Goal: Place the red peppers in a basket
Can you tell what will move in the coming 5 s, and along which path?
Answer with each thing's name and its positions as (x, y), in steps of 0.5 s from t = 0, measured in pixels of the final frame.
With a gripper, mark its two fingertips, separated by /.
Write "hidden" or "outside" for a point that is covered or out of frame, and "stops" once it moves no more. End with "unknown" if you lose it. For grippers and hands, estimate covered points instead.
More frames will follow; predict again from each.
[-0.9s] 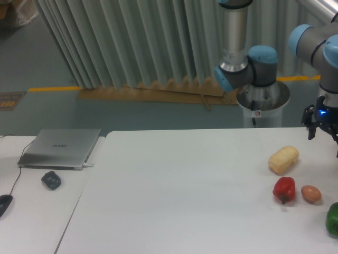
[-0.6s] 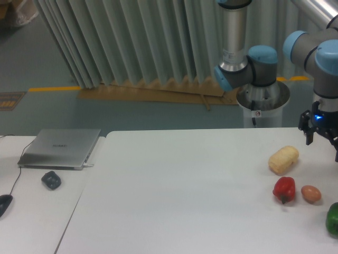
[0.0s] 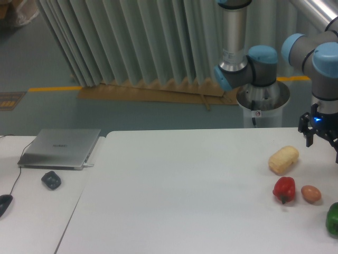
black two-finger gripper: (308, 147)/(337, 162) (308, 146)/(337, 162) (308, 146)/(337, 162) (308, 146)/(337, 162) (308, 146)/(337, 162) (308, 146)/(337, 162) (308, 146)/(337, 163) (308, 147)/(337, 164) (296, 167)/(331, 174) (285, 176)/(320, 176) (272, 184)/(307, 186)

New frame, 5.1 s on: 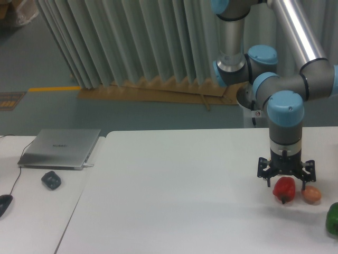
red bell pepper: (284, 189) (284, 189) (284, 189) (286, 191) (289, 188) (332, 171) hidden hidden hidden hidden hidden
black two-finger gripper: (269, 186)/(304, 189) (268, 185)/(301, 192) (269, 187)/(301, 194) (274, 189)/(299, 195) (278, 187)/(301, 192) (322, 170)/(337, 175) outside outside outside outside (311, 163)/(337, 172)

